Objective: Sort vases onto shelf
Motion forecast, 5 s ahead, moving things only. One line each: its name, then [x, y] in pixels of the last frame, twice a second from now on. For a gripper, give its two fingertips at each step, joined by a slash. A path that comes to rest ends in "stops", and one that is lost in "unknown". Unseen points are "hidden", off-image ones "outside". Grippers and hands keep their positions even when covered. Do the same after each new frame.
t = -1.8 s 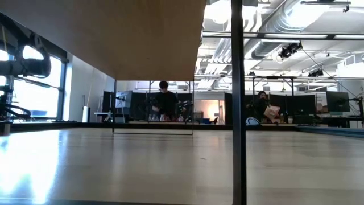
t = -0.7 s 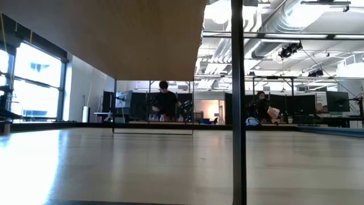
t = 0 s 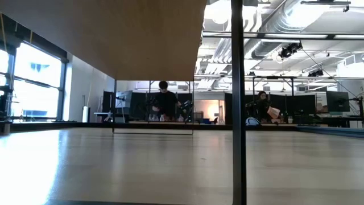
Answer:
robot's left gripper: outside outside outside [86, 19]/[86, 19] [83, 32]/[83, 31] [81, 30]/[81, 30] [82, 29]/[82, 29] [82, 29]/[82, 29] [83, 28]/[83, 28] [82, 36]/[82, 36] [82, 36]/[82, 36]
robot's right gripper: outside outside outside outside outside [336, 2]/[336, 2] [343, 11]/[343, 11] outside outside outside outside

